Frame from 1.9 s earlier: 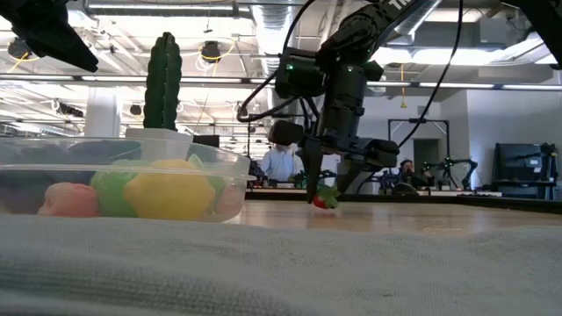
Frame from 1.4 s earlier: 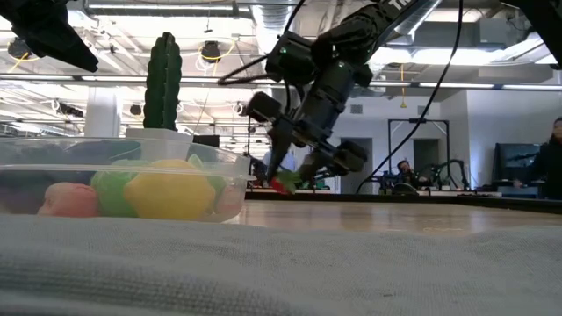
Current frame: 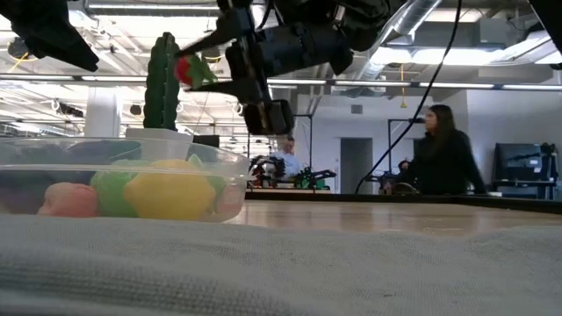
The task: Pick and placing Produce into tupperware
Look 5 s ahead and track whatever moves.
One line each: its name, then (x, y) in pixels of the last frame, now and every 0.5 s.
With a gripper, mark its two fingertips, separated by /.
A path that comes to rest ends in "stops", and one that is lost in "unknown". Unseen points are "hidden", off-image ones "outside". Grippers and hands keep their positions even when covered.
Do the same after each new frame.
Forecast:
red toy strawberry: (193, 71) (184, 46) (176, 42) (178, 59) (187, 80) (191, 88) (190, 87) (186, 77) (185, 69) (184, 61) (193, 74)
robot's right gripper: (177, 56)/(188, 90) (165, 24)/(177, 67) (155, 17)/(170, 63) (153, 34)/(171, 76) (165, 65)/(186, 102) (170, 75)/(190, 109) (168, 73)/(189, 107) (166, 67)/(186, 101) (164, 53)/(185, 90) (163, 45)/(185, 84) (175, 65)/(197, 98)

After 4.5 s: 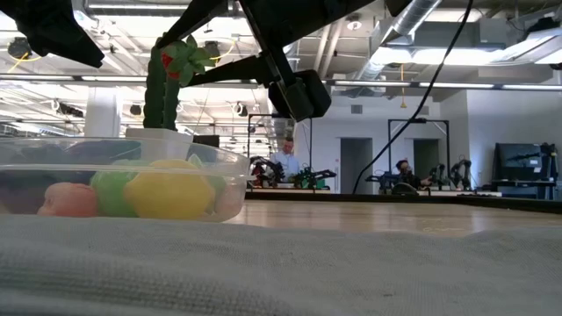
red toy strawberry: (184, 61) (193, 74) (186, 94) (108, 134) (37, 172) stops
clear plastic tupperware: (119, 180) (119, 180) (119, 180) (111, 179) (86, 177) stops
yellow toy lemon: (169, 190) (169, 190) (169, 190) (156, 190) (115, 190) stops
robot's left gripper: (102, 65)/(103, 59) (102, 65)/(103, 59) (102, 65)/(104, 59) (102, 66)/(103, 60) (100, 67)/(100, 61) (100, 67)/(101, 61) (108, 58)/(111, 50) (100, 66)/(103, 56) (112, 53)/(116, 43) (122, 69)/(127, 59) (126, 35)/(126, 19)
robot's right gripper: (163, 45)/(185, 84) (175, 65)/(197, 98) (179, 74)/(200, 105) (78, 102)/(115, 147) (99, 101)/(132, 136) (116, 43)/(146, 78) outside/(261, 13) (310, 18)/(318, 30) (337, 28)/(337, 43) (378, 36)/(373, 52) (406, 26)/(400, 41)

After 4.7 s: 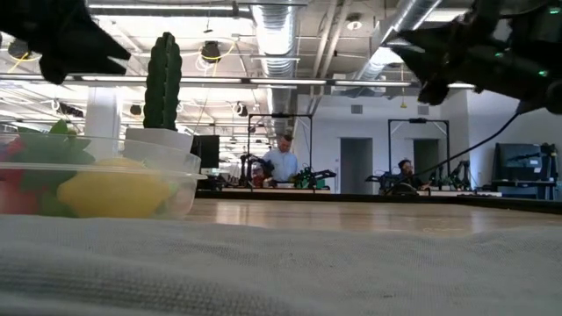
robot's left gripper: (126, 73)/(129, 61) (123, 14)/outside outside outside outside (146, 6)/outside outside outside outside outside outside
robot's right gripper: (393, 37)/(386, 53) (417, 17)/(410, 32) (448, 7)/(440, 23) (451, 4)/(444, 20) (452, 3)/(444, 20) outside/(446, 9) outside outside outside outside outside/(448, 3)

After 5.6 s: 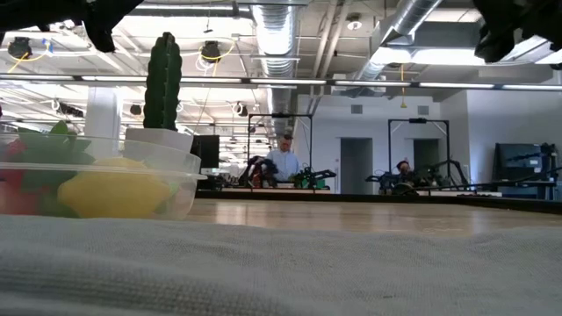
robot's left gripper: outside outside outside (147, 2)/outside (147, 0)/outside (152, 19)/(145, 1) (154, 46)/(153, 34) (136, 12)/outside outside outside outside
robot's right gripper: outside outside outside outside/(465, 0) (474, 5)/(455, 26) (461, 53)/(447, 71) (467, 62)/(451, 80) (474, 58)/(457, 77) stops

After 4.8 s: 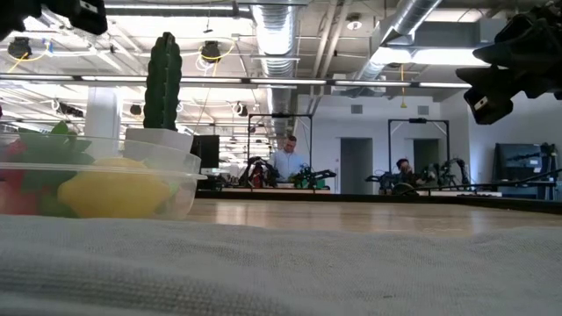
robot's left gripper: outside outside outside (125, 51)/(100, 34) (145, 80)/(131, 67) (147, 94)/(134, 81) stops
robot's right gripper: (474, 58)/(456, 77) (474, 58)/(457, 77) (474, 58)/(457, 77) (474, 58)/(457, 77) (474, 58)/(457, 77) (474, 59)/(456, 77) (463, 64)/(448, 76) (446, 72)/(437, 84) stops

